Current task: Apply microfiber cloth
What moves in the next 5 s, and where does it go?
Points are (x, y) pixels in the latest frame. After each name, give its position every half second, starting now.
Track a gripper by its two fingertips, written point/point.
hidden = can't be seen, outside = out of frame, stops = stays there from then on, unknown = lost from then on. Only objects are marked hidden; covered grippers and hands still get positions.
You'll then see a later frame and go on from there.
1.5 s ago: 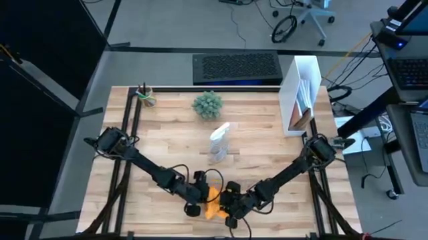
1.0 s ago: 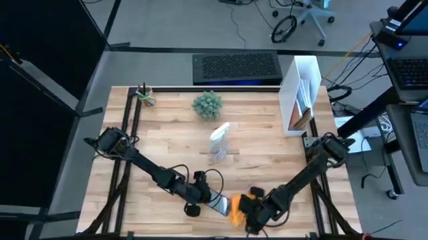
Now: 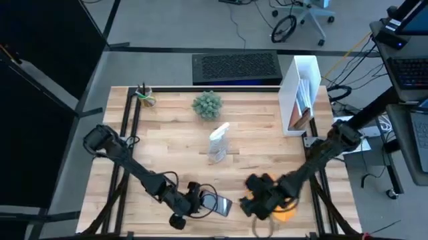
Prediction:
pink smartphone: (216, 203) (215, 202) (214, 202) (213, 201) (218, 201) (228, 199) (230, 196) (236, 196) (236, 194) (233, 188) (231, 187)
left gripper: (198, 211)/(205, 194) (201, 210)/(207, 195) (205, 210)/(210, 196) (205, 208)/(209, 196) (200, 203)/(203, 195) (202, 200)/(204, 192) (212, 200)/(215, 191) (216, 196)/(221, 188) (218, 192)/(222, 185) (221, 194)/(223, 187) (223, 193)/(223, 189)
right gripper: (241, 202)/(247, 186) (228, 203)/(233, 189) (216, 205)/(220, 192) (213, 205)/(216, 196) (219, 203)/(221, 199) (223, 199)/(223, 195) (228, 194)/(226, 189) (233, 195)/(231, 190) (231, 194)/(230, 189) (226, 188)/(224, 184) (224, 189)/(222, 184)

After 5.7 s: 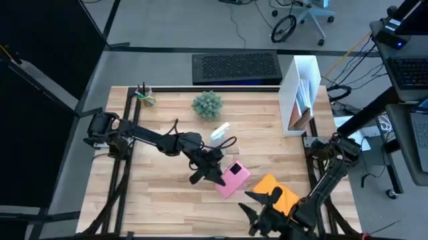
pink smartphone: (233, 179) (234, 185) (233, 189) (234, 192) (234, 192) (235, 192) (235, 193) (246, 168) (251, 142) (235, 145) (236, 145)
clear spray bottle: (219, 143) (219, 143) (219, 143) (219, 143) (219, 143) (219, 143) (219, 143) (219, 143) (219, 143) (217, 147) (217, 152)
left gripper: (225, 185)/(225, 182) (228, 190)/(228, 186) (228, 193)/(229, 190) (228, 195)/(229, 192) (228, 195)/(230, 192) (228, 194)/(230, 190) (229, 193)/(230, 188) (214, 173)/(215, 164) (205, 151)/(204, 141) (206, 161)/(207, 152) (206, 163)/(208, 153)
right gripper: (238, 203)/(244, 192) (236, 198)/(246, 189) (233, 197)/(241, 186) (232, 197)/(236, 185) (231, 196)/(234, 186) (231, 195)/(234, 187) (231, 194)/(233, 188) (243, 169)/(246, 164) (248, 143)/(251, 139) (230, 143)/(232, 139) (229, 143)/(231, 139)

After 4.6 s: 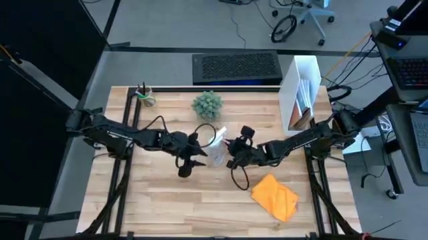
pink smartphone: (232, 147) (237, 144) (243, 138) (246, 134) (246, 134) (246, 134) (246, 134) (246, 134) (241, 131) (237, 125) (235, 119)
left gripper: (206, 165)/(208, 155) (206, 162)/(208, 153) (205, 145)/(205, 135) (205, 136)/(203, 122) (205, 137)/(202, 118) (206, 148)/(207, 128) (211, 154)/(217, 134) (217, 155)/(224, 135) (221, 157)/(228, 136) (222, 158)/(228, 139) (222, 158)/(228, 141)
right gripper: (227, 143)/(228, 139) (230, 143)/(231, 139) (237, 136)/(239, 132) (241, 132)/(243, 128) (241, 132)/(243, 128) (241, 132)/(243, 128) (241, 132)/(243, 128) (241, 132)/(243, 128) (236, 130)/(238, 126) (231, 124)/(233, 120) (229, 117)/(231, 113)

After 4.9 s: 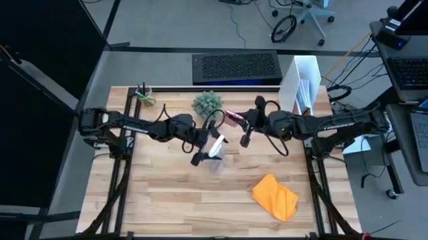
pink smartphone: (235, 119) (235, 119) (236, 119) (236, 120) (238, 120) (238, 121) (239, 121) (240, 123) (241, 123) (236, 146) (231, 168)
clear spray bottle: (217, 155) (214, 154) (212, 153) (215, 150) (217, 147) (215, 154) (211, 157) (210, 149) (209, 144) stops
left gripper: (222, 159)/(228, 142) (221, 156)/(227, 138) (221, 153)/(226, 134) (222, 149)/(225, 128) (223, 145)/(225, 124) (221, 150)/(223, 128) (218, 153)/(220, 131) (214, 154)/(215, 133) (209, 157)/(209, 138) (204, 163)/(204, 143) (198, 169)/(200, 149)
right gripper: (229, 117)/(231, 113) (229, 117)/(232, 113) (230, 118)/(232, 113) (231, 118)/(233, 114) (232, 119)/(234, 114) (232, 120)/(235, 115) (233, 120)/(235, 116) (234, 121)/(236, 117) (235, 122)/(237, 118) (230, 143)/(231, 139) (224, 164)/(226, 160)

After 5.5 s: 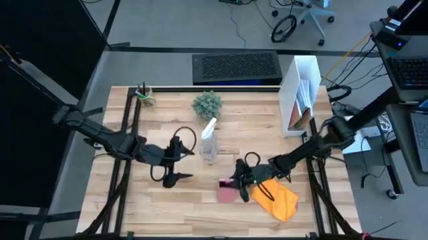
orange microfiber cloth: (275, 198) (275, 198) (275, 198) (275, 198) (274, 198) (262, 199) (241, 199) (239, 203) (240, 216) (240, 220) (238, 219)
pink smartphone: (227, 191) (225, 196) (226, 197) (226, 197) (228, 198) (232, 199) (235, 200) (236, 201) stops
left gripper: (193, 175)/(195, 154) (193, 193)/(194, 170) (198, 198)/(200, 177) (208, 200)/(209, 180) (218, 205)/(219, 186) (225, 209)/(226, 189) (228, 209)/(229, 189) (230, 213)/(234, 192) stops
right gripper: (219, 185)/(221, 181) (220, 189)/(221, 183) (224, 190)/(226, 177) (250, 195)/(253, 182) (266, 197)/(269, 190) (258, 198)/(260, 194) (241, 199)/(243, 195) (234, 202)/(236, 198) (241, 209)/(243, 205) (240, 211)/(242, 207) (237, 210)/(239, 206)

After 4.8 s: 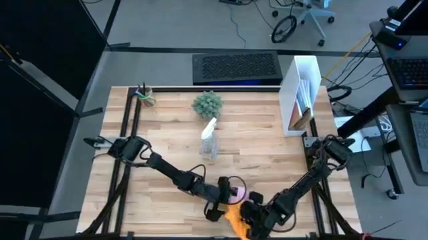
orange microfiber cloth: (241, 222) (234, 214) (235, 212) (241, 213) (251, 220) (245, 193) (256, 217) (292, 197) (285, 200) stops
left gripper: (232, 213)/(237, 193) (232, 213)/(236, 193) (232, 213)/(236, 193) (232, 213)/(237, 193) (233, 213)/(238, 193) (233, 213)/(238, 193) (233, 213)/(238, 193) (233, 212)/(238, 193) (228, 211)/(234, 192) (228, 208)/(232, 190) (229, 205)/(231, 189)
right gripper: (240, 212)/(242, 208) (232, 207)/(234, 203) (234, 207)/(236, 203) (243, 209)/(245, 205) (252, 215)/(254, 211) (243, 192)/(245, 188) (255, 212)/(257, 208) (287, 191)/(290, 187) (260, 199)/(265, 186) (246, 204)/(253, 190) (239, 206)/(247, 193)

